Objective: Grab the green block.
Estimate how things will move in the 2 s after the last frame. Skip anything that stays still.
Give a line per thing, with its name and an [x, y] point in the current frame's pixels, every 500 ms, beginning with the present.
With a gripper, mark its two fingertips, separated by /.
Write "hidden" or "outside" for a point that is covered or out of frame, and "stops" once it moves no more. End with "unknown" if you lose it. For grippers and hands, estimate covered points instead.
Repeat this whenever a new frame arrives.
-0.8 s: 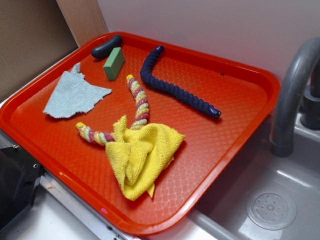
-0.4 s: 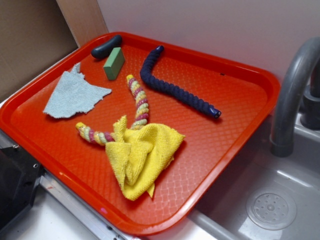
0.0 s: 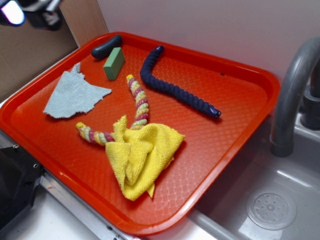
robot's right gripper: [20, 18]/[51, 21] [74, 34]/[105, 34] [103, 42]/[131, 41] [107, 53]/[133, 53] [113, 61]/[127, 62]

